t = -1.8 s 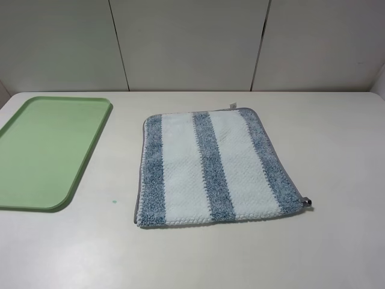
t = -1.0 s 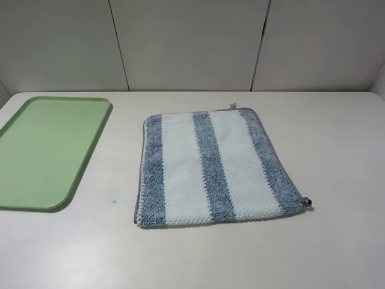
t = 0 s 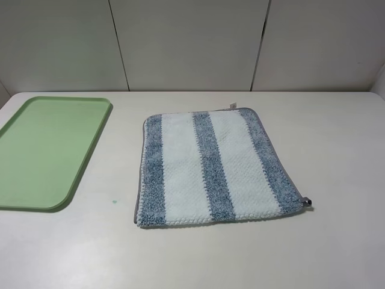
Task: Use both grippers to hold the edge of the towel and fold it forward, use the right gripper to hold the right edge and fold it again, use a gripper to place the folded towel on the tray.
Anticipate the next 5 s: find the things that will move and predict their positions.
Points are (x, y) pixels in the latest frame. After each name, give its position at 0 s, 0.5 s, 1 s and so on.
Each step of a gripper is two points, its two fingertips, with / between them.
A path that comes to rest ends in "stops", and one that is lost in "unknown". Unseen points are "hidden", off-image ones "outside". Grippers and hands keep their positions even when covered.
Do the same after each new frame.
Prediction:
left gripper: outside outside (53, 161)/(41, 111) (89, 199)/(91, 146) (121, 229)/(134, 175) (129, 228)/(142, 175) (135, 227)/(146, 175) (148, 224)/(153, 176) (158, 225)/(159, 178) (161, 239)/(163, 192) (164, 244)/(165, 200)
right gripper: outside (366, 130)/(384, 93) (303, 157)/(327, 113) (295, 180)/(301, 133) (293, 204)/(282, 154) (296, 221)/(283, 177) (286, 234)/(277, 192) (286, 235)/(276, 193) (285, 235)/(275, 194) (282, 235)/(274, 194) (281, 235)/(273, 194)

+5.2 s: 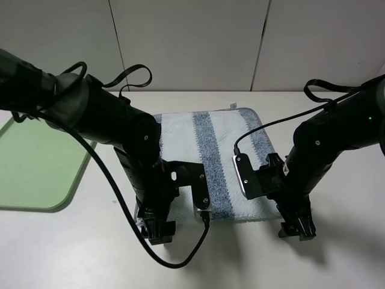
blue and white striped towel: (215, 167) (215, 172) (215, 172) (213, 177) (212, 182) (221, 192) (231, 214) (226, 204) (226, 204) (224, 203) (222, 200)
left gripper: (165, 240)/(165, 199) (167, 219)/(167, 211) (167, 219)/(167, 212) (154, 219)/(155, 212) (143, 218)/(144, 211) (140, 216)/(141, 206) (144, 242)/(146, 230) (146, 202)/(147, 192) (155, 192)/(155, 184) (159, 182)/(159, 175) (162, 179)/(162, 167)
right gripper: (280, 235)/(273, 194) (268, 209)/(267, 201) (266, 208)/(266, 201) (274, 212)/(274, 204) (282, 217)/(283, 208) (301, 225)/(303, 214) (326, 250)/(328, 236) (310, 209)/(313, 197) (300, 189)/(302, 179) (289, 183)/(291, 174) (280, 179)/(282, 166)

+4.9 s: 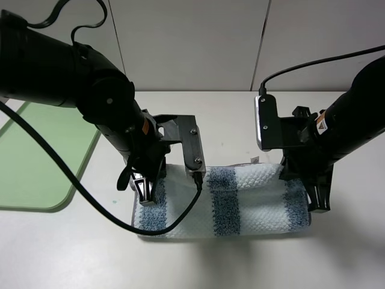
left gripper: (161, 177)/(161, 170) (167, 184)/(165, 157) (166, 191)/(163, 150) (160, 191)/(156, 148) outside outside outside outside outside outside outside
right gripper: (280, 178)/(282, 170) (277, 181)/(281, 152) (275, 183)/(280, 142) (275, 186)/(287, 153) (276, 194)/(301, 181) (277, 200)/(313, 203) (273, 197)/(309, 202) (267, 194)/(302, 199) (263, 184)/(305, 171) (260, 195)/(304, 179) (274, 195)/(317, 179)

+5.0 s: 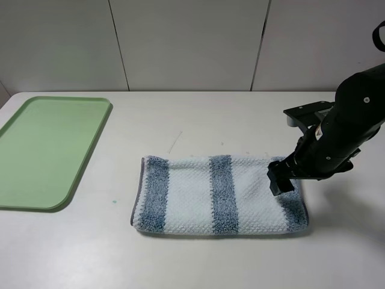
blue and white striped towel: (220, 196) (220, 196) (220, 196) (220, 196) (220, 196) (223, 195) (235, 186) (257, 164) (280, 150) (280, 151) (265, 157)
right gripper: (275, 194)/(318, 179) (275, 196)/(318, 183) (275, 198)/(318, 187) (274, 201)/(316, 192) (272, 204)/(312, 196) (276, 203)/(292, 198) (286, 177)/(293, 174) (302, 144)/(308, 139) (321, 130)/(327, 127) (316, 127)/(322, 123) (287, 135)/(293, 131)

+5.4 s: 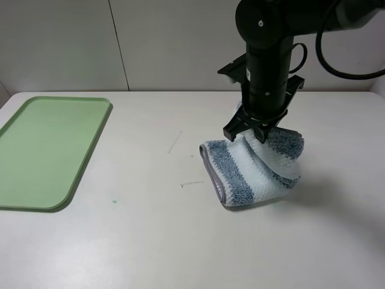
blue and white striped towel: (253, 163) (246, 167) stops
right gripper: (262, 143)/(267, 138) (240, 157)/(246, 152) (220, 170)/(259, 143) (207, 147)/(252, 124) (241, 142)/(292, 115) (321, 176)/(368, 132) outside outside outside outside outside

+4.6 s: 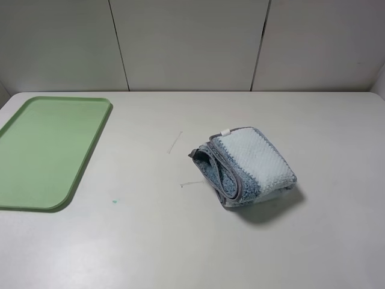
left gripper: outside outside outside outside outside outside (213, 138)/(163, 126) (222, 147)/(173, 140) (236, 159)/(188, 160) (241, 164)/(196, 168) (242, 165)/(201, 169)

